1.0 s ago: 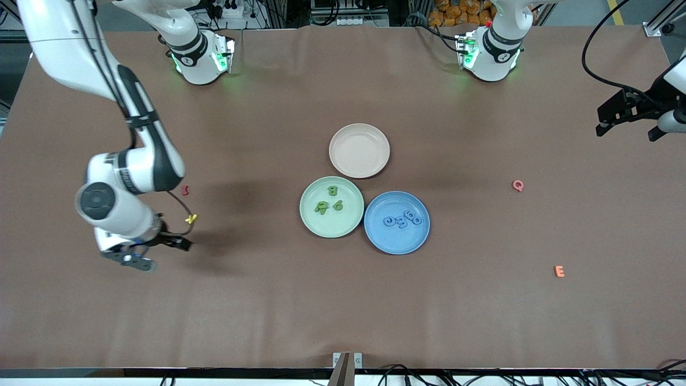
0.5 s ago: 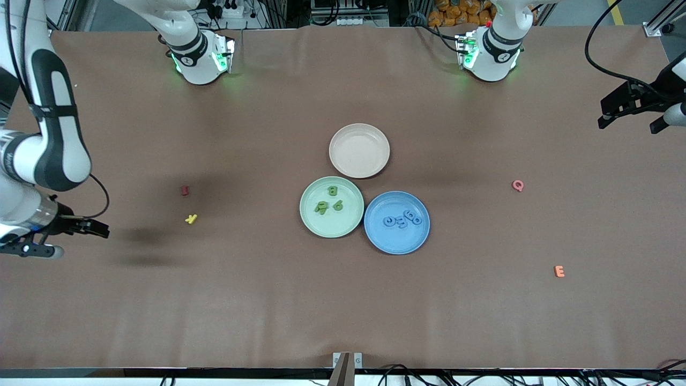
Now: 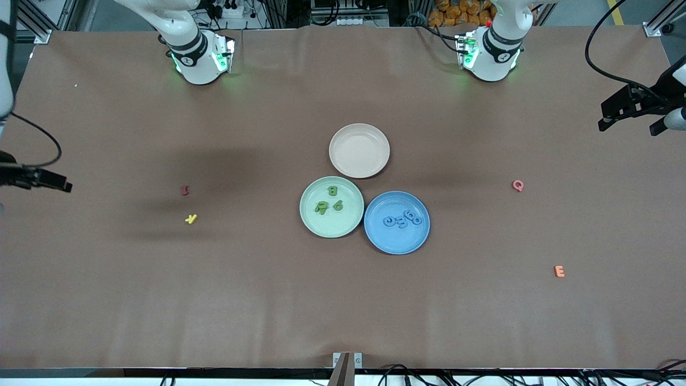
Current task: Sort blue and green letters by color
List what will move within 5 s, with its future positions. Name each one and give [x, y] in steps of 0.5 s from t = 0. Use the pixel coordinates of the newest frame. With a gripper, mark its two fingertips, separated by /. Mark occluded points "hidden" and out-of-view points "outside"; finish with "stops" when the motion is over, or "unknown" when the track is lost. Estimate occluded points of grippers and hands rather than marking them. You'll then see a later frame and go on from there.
robot's right gripper: [34, 186]/[70, 189] [17, 140]/[57, 144] [37, 110]/[79, 114] [52, 123]/[93, 127] [52, 119]/[93, 123] [57, 120]/[98, 123] [58, 120]/[99, 123] [58, 120]/[99, 123] [59, 120]/[100, 124] [63, 120]/[104, 123] [60, 130]/[101, 133]

